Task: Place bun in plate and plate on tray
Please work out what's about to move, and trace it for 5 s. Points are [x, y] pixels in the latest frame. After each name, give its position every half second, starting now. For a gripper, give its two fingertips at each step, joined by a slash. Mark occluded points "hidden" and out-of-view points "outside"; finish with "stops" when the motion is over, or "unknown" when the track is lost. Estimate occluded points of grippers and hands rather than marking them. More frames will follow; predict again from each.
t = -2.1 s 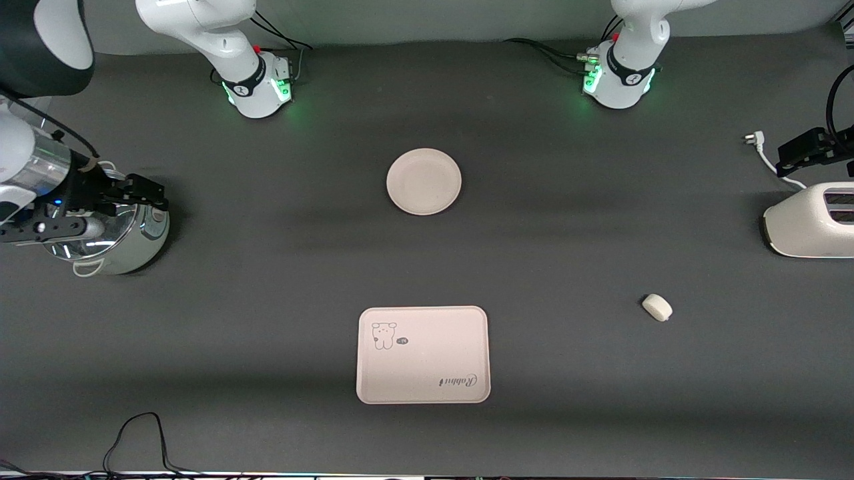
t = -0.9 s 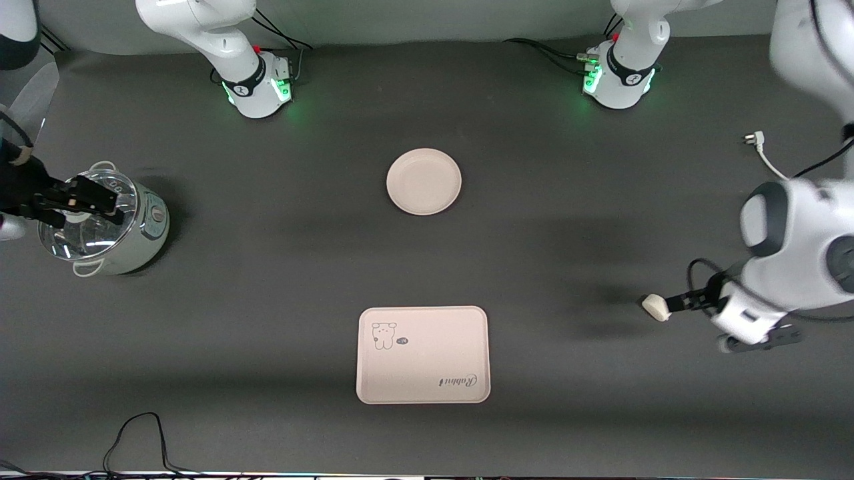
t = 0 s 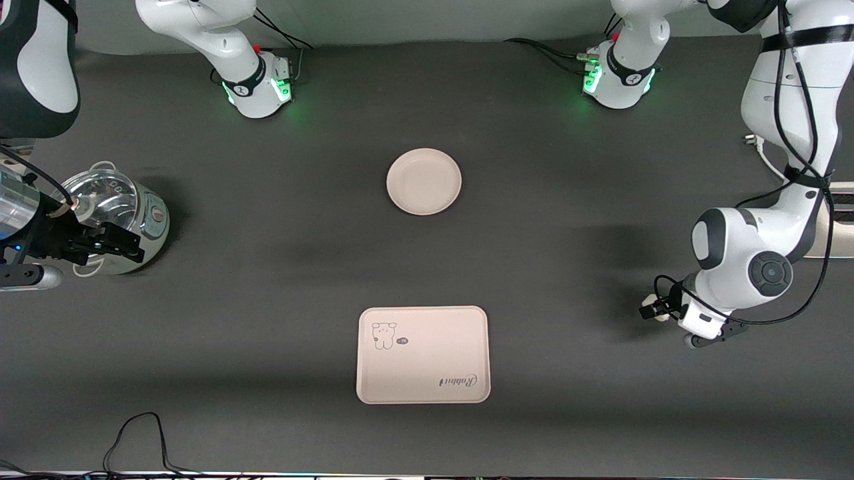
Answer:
white bun: [657, 307] [651, 307] [587, 261] hidden hidden hidden hidden [415, 177] stops
robot's left gripper: [644, 313]/[672, 303] [649, 307]/[655, 305] [551, 246]/[555, 243] [430, 186]/[434, 184] [417, 177]/[432, 170] [411, 174]/[441, 160] [433, 197]/[468, 183] [605, 268]/[649, 255] [712, 262]/[762, 255] [730, 233]/[785, 228] [744, 220]/[801, 215]
robot's right gripper: [89, 260]/[140, 258] [76, 260]/[127, 260] [105, 275]/[153, 274] [144, 273]/[190, 268] [164, 252]/[206, 247] [211, 232]/[246, 228] [268, 221]/[301, 216] [326, 198]/[358, 190] [362, 195]/[393, 188] [377, 193]/[405, 187] [387, 191]/[393, 189]

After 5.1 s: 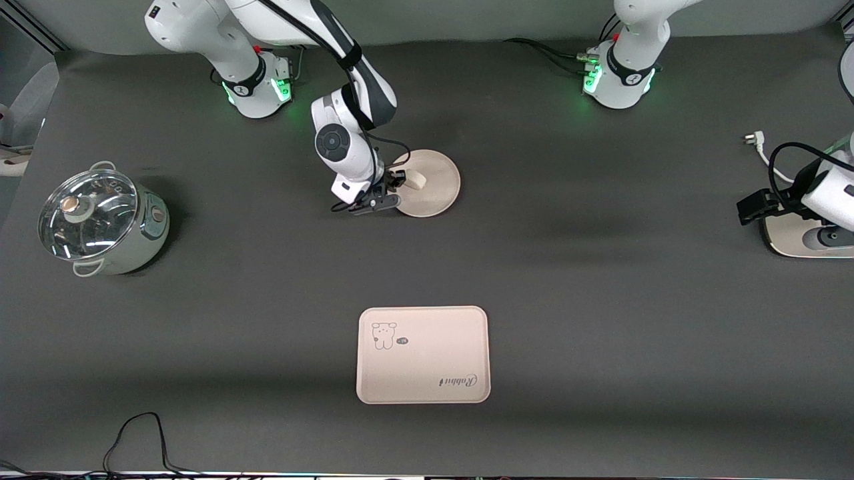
white bun: [414, 179] [409, 191] [387, 214] [358, 246] [376, 300] [400, 331] [408, 337] [414, 341] stops
round beige plate: [423, 183] [418, 196] [397, 220] [368, 255] [385, 310] [407, 340] [413, 346] [418, 349] stops
robot's left gripper: [744, 220]/[801, 215] [740, 219]/[796, 215] [740, 220]/[796, 215] [740, 219]/[796, 215] [730, 217]/[784, 213] stops
robot's right gripper: [388, 190]/[393, 189] [384, 198]/[386, 198] [360, 218]/[362, 218] [313, 249]/[316, 249] [338, 304]/[341, 304] [373, 339]/[375, 339] [381, 333]/[382, 334] [381, 337]/[384, 337] [359, 338]/[385, 341] [249, 319]/[291, 317] [151, 256]/[198, 251]

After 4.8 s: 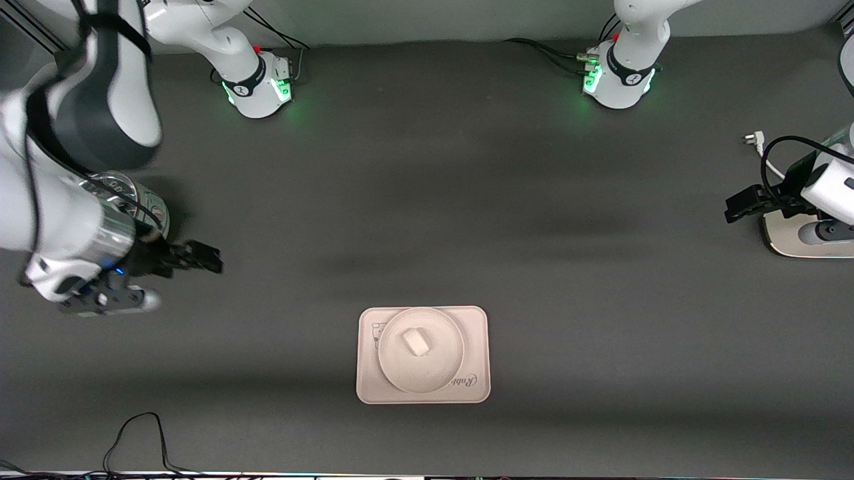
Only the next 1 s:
robot's left gripper: [729, 218]/[782, 214] [735, 203]/[792, 199] [750, 194]/[810, 191]
robot's right gripper: [172, 272]/[218, 267] [110, 238]/[157, 230] [125, 197]/[172, 186]

